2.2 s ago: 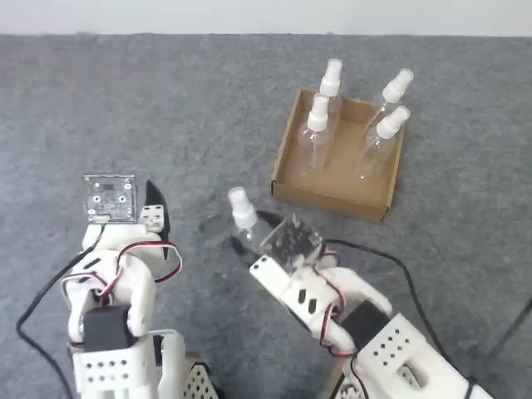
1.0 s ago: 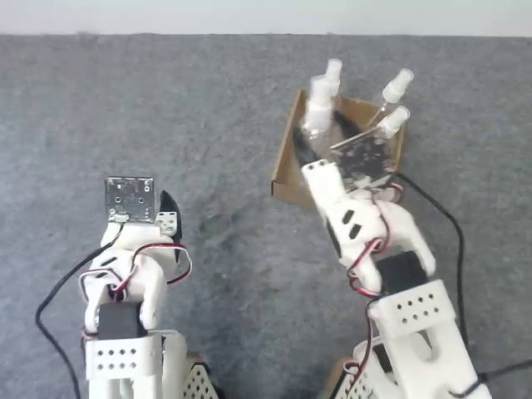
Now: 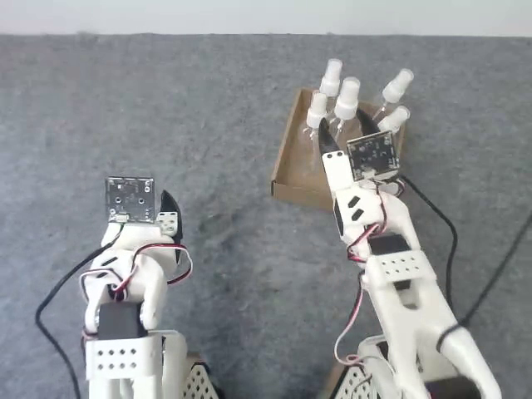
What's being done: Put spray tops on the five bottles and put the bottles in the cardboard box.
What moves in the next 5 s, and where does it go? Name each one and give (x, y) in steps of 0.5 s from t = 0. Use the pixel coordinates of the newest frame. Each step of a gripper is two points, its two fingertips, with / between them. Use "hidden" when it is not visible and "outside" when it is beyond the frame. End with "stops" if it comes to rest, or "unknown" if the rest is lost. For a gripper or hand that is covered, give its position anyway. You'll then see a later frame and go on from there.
clear spray bottle: (342, 124) (338, 139) (338, 148) (338, 154) (341, 157) (343, 162) (346, 166) (347, 163) (343, 166) stops
right gripper: (322, 118)/(357, 109) (319, 134)/(351, 125) (320, 144)/(351, 135) (321, 149)/(351, 140) (323, 152)/(356, 142) (325, 154)/(365, 145) (327, 155)/(374, 144) (345, 154)/(393, 141) (388, 153)/(443, 145) (408, 144)/(458, 155) (353, 150)/(405, 152)

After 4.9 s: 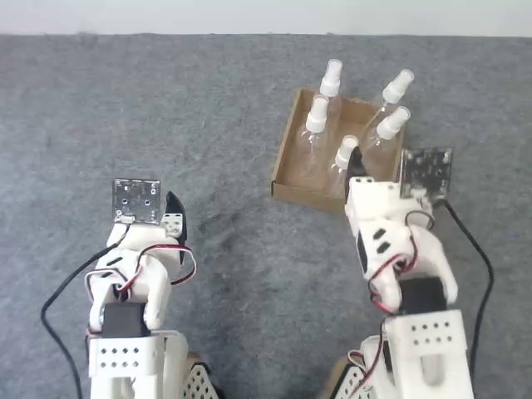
right gripper: (357, 146)/(410, 150) (336, 165)/(386, 160) (335, 166)/(384, 162) (335, 165)/(383, 161) (338, 157)/(387, 150) (347, 139)/(391, 134) (337, 170)/(367, 161) (335, 170)/(359, 162) (331, 163)/(361, 155) (327, 156)/(364, 147) (322, 149)/(366, 140)

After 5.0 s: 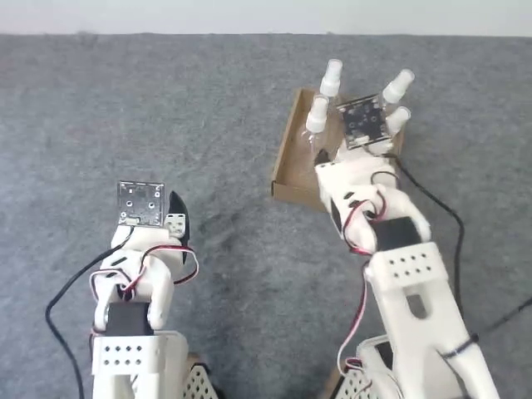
right gripper: (322, 149)/(366, 140) (394, 108)/(433, 112) (384, 125)/(417, 127) (380, 120)/(411, 122) (378, 119)/(405, 117) (375, 117)/(402, 114) (373, 115)/(400, 111) (372, 111)/(406, 107) (380, 74)/(417, 73) (381, 77)/(414, 79) (385, 91)/(414, 93)

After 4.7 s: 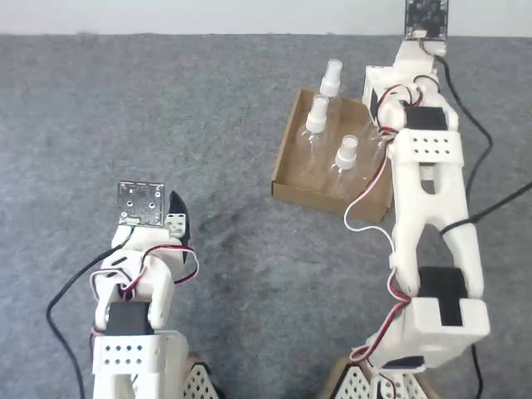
right gripper: (379, 90)/(410, 91) (388, 92)/(416, 95) (388, 94)/(412, 90) (388, 94)/(407, 88) (388, 95)/(406, 87) (388, 93)/(407, 88) (388, 91)/(408, 86) (387, 90)/(411, 84) (388, 97)/(417, 90) (384, 142)/(413, 133) (377, 196)/(402, 189)

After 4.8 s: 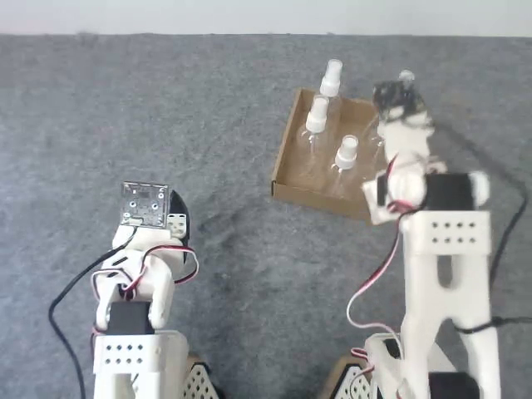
clear spray bottle: (384, 107) (381, 103) (379, 99) (376, 96) stops
clear spray bottle: (379, 144) (378, 140) (377, 137) (378, 133) stops
left gripper: (141, 190)/(174, 190) (143, 191)/(176, 191) (145, 191)/(178, 192) (145, 191)/(178, 192) (145, 191)/(178, 192) (146, 199)/(175, 200) (151, 200)/(164, 198) (159, 207)/(169, 206) (163, 230)/(172, 230) (165, 246)/(173, 246) (165, 248)/(173, 249)
right gripper: (378, 195)/(404, 185) (376, 198)/(400, 193) (375, 201)/(397, 200) (380, 201)/(403, 200) (378, 216)/(402, 211) (372, 279)/(392, 263) (377, 282)/(391, 270) (387, 293)/(397, 287) (392, 289)/(400, 285) (394, 275)/(402, 272) (395, 289)/(403, 285)

